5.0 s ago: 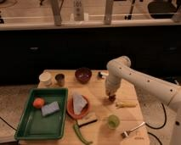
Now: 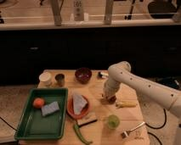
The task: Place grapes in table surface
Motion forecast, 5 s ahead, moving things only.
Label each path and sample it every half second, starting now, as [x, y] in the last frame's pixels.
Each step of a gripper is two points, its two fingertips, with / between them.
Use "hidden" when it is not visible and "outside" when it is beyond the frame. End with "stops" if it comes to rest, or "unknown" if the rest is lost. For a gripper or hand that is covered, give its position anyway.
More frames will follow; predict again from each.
bunch of dark red grapes: [110, 98] [110, 98] [110, 98] [110, 97] [111, 96] [117, 96] stops
robot's right gripper: [106, 99]/[105, 99] [106, 99]/[105, 99] [107, 99]/[104, 99] [113, 96]/[100, 95] [116, 94]/[98, 92] [117, 93]/[99, 91] stops

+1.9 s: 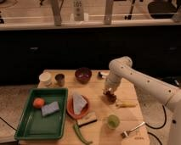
bunch of dark red grapes: [110, 96] [117, 96] stops

